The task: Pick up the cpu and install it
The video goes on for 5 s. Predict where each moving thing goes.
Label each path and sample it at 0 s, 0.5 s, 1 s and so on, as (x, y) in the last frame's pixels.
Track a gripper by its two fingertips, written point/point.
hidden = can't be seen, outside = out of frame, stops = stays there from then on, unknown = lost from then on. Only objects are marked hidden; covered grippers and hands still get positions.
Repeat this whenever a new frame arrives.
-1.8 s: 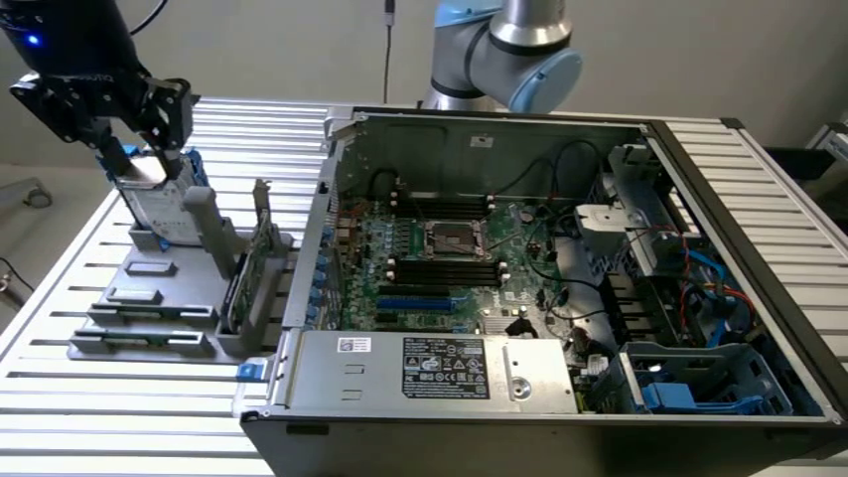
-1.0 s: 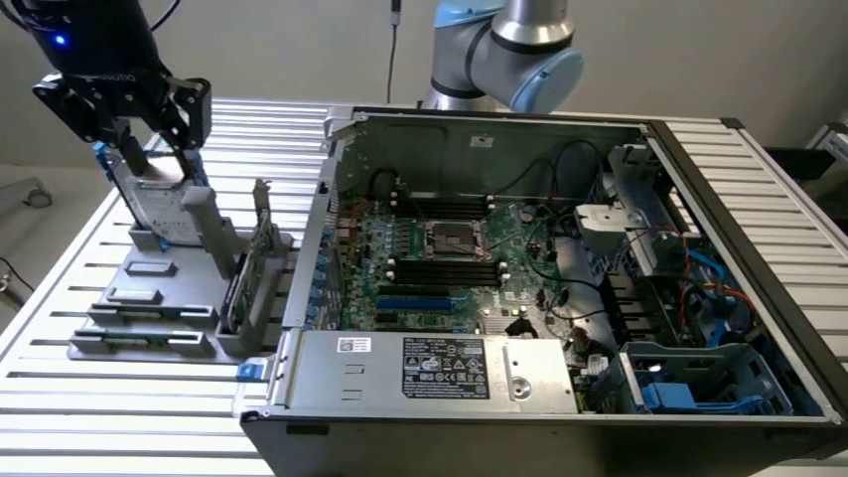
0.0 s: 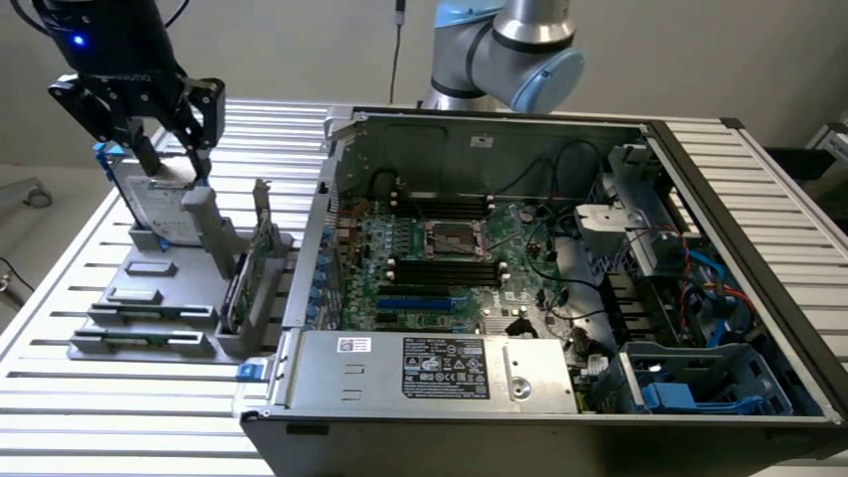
square silver CPU: (175, 171) (180, 171) (192, 171) (210, 169) (232, 166) (254, 161) (276, 157) (300, 153) (323, 151) (347, 152) (370, 154)
gripper: (204, 173)/(160, 171) (209, 173)/(165, 171) (220, 173)/(176, 171) (241, 171)/(196, 169) (262, 166)/(217, 165) (283, 161)/(238, 159) (305, 156)/(260, 154) (328, 153)/(283, 152) (351, 152)/(306, 150) (374, 153)/(329, 151) (396, 155)/(352, 153)

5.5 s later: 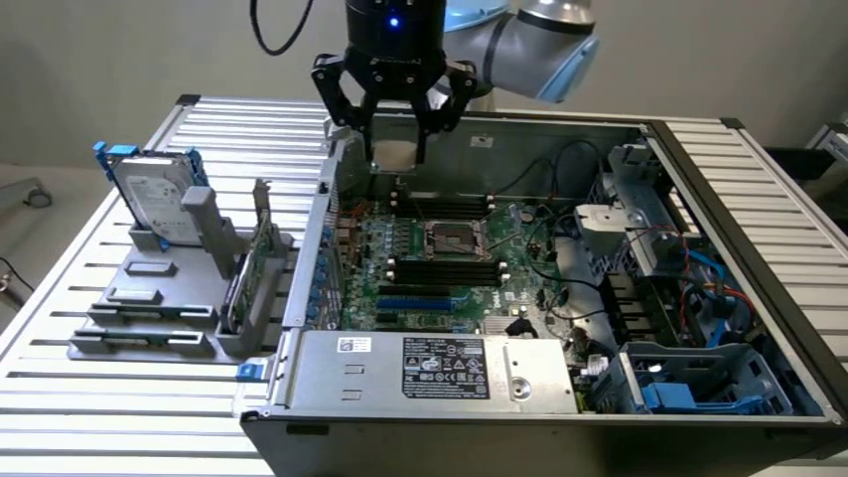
square silver CPU: (394, 156) (413, 157) (432, 158) (441, 155) (448, 153) (453, 155) (455, 157) (456, 158) stops
gripper: (419, 157)/(375, 156) (439, 159)/(397, 157) (456, 159)/(415, 157) (462, 155)/(423, 154) (467, 152)/(429, 151) (472, 154)/(435, 153) (474, 159)/(438, 158) stops

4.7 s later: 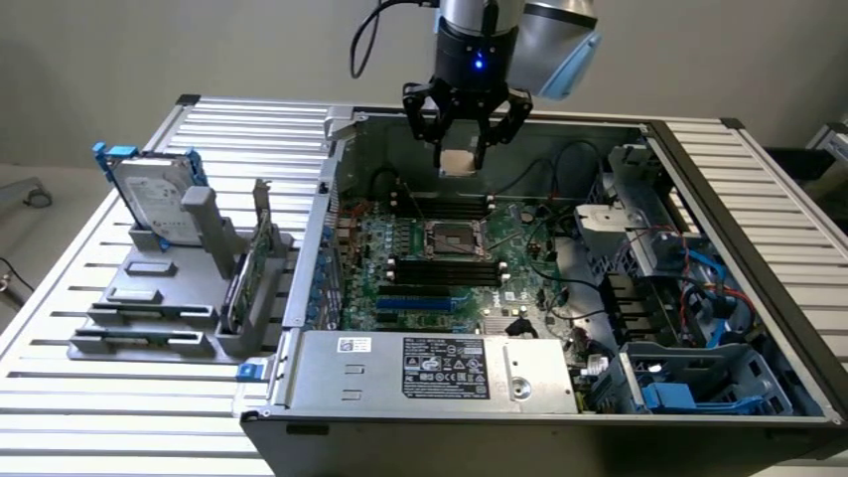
gripper: (475, 164)/(439, 163) (475, 164)/(439, 163) (475, 164)/(439, 163) (475, 164)/(439, 163) (475, 165)/(440, 163) (476, 169)/(441, 164) (477, 172)/(442, 166) (477, 176)/(444, 167) (478, 181)/(445, 169) stops

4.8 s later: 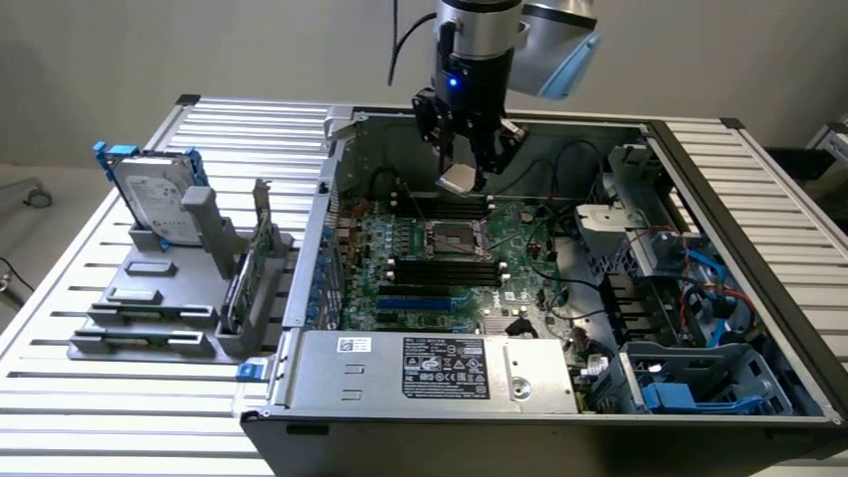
square silver CPU: (460, 179) (460, 180) (460, 181) (460, 182) (460, 183) (460, 185) (460, 188) (460, 192) (460, 196) (460, 200) (460, 204)
gripper: (478, 185)/(448, 171) (478, 186)/(450, 171) (478, 188)/(451, 171) (478, 189)/(453, 171) (477, 190)/(455, 171) (476, 193)/(457, 173) (475, 197)/(458, 176) (474, 202)/(460, 180) (472, 207)/(461, 184) (470, 212)/(462, 189) (468, 217)/(463, 194)

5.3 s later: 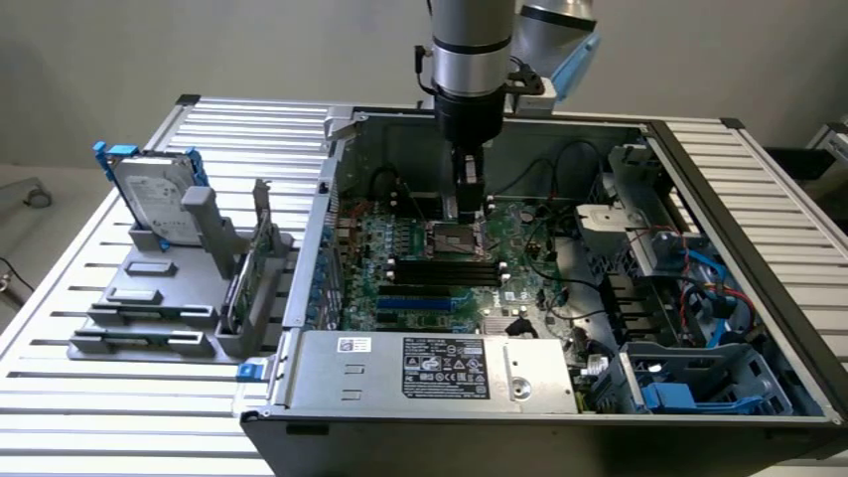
square silver CPU: (460, 207) (458, 211) (458, 213) (456, 216) (454, 220) (454, 224) (454, 227) stops
gripper: (467, 220)/(464, 196) (465, 223)/(464, 200) (465, 224)/(464, 200) (463, 228)/(461, 204) (460, 232)/(458, 209) (459, 237)/(457, 214) (459, 240)/(457, 217) (458, 243)/(456, 220) stops

